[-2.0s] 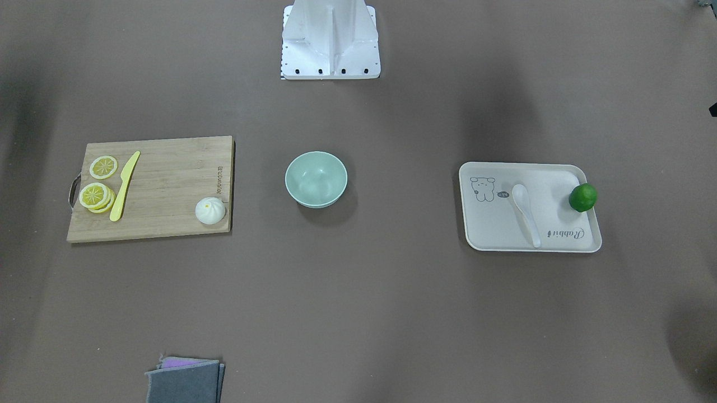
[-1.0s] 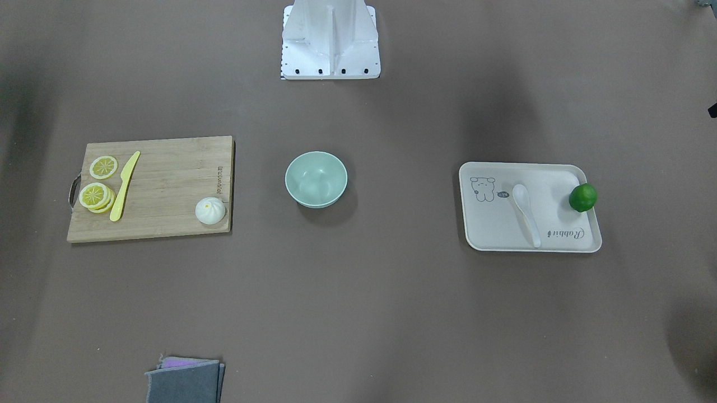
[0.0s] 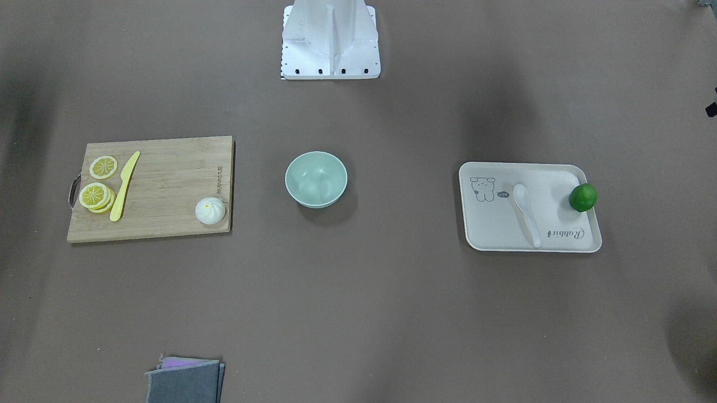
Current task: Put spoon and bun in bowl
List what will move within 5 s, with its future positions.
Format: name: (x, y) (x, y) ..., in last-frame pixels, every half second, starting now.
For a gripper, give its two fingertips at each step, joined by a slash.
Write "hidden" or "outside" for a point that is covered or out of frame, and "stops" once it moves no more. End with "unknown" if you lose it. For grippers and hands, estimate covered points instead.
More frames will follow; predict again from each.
white spoon: (525, 213) (525, 213) (525, 213) (525, 213) (525, 213) (525, 213) (525, 213) (525, 213) (525, 216) (512, 214) (454, 206)
robot's left gripper: outside/(710, 115) outside/(712, 124) outside/(694, 139) (658, 175)/(618, 166) (588, 200)/(550, 196) (560, 215)/(523, 212) (549, 216)/(519, 214) (545, 219)/(521, 217) (533, 219)/(529, 219) (517, 218)/(514, 218) (434, 202)/(431, 201)
robot's right gripper: outside outside (13, 171)/outside (82, 169)/(38, 186) (148, 173)/(106, 191) (178, 181)/(137, 197) (191, 189)/(151, 204) (195, 190)/(155, 206) (196, 191)/(156, 206) (201, 192)/(161, 208) (209, 198)/(171, 213)

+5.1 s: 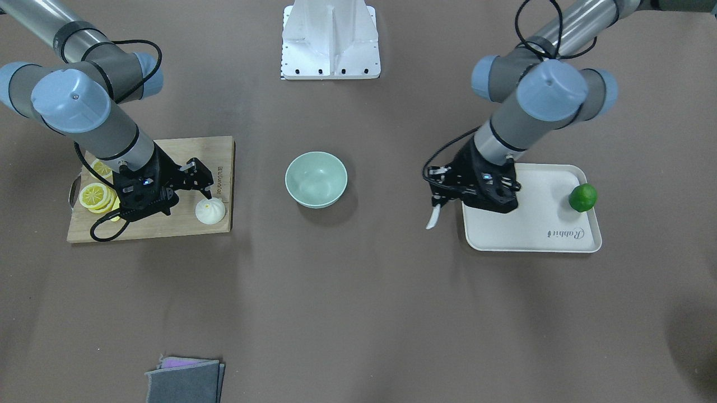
white spoon: (437, 204) (383, 194) (328, 185) (318, 184) (313, 187) (313, 193) stops
white steamed bun: (211, 210) (211, 210) (212, 210) (214, 210) (228, 207) (250, 202) (274, 191) (299, 179) (310, 173) stops
robot's left gripper: (407, 195)/(404, 194) (353, 185)/(350, 185) (328, 184)/(325, 184) (316, 183)/(313, 182) (318, 183)/(303, 180) (362, 175)/(323, 165) (453, 162)/(417, 148) (468, 168)/(432, 154) (498, 176)/(461, 163) (595, 182)/(556, 167) (676, 166)/(637, 153)
robot's right gripper: (213, 197)/(176, 212) (219, 203)/(190, 214) (216, 207)/(202, 213) (211, 210)/(209, 210) (216, 209)/(214, 210) (241, 203)/(240, 204) (293, 184)/(292, 184) (315, 172)/(295, 179) (260, 163)/(219, 176) (126, 188)/(79, 203) (15, 202)/outside

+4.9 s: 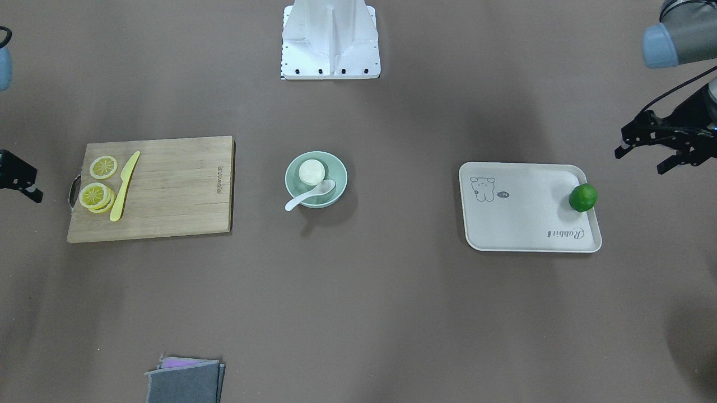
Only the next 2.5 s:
robot's left gripper: (656, 171)/(616, 157) (702, 161)/(664, 151) (708, 160)/(670, 154) outside/(683, 152) outside/(687, 137) outside/(690, 130)
robot's right gripper: (40, 200)/outside outside outside outside outside outside

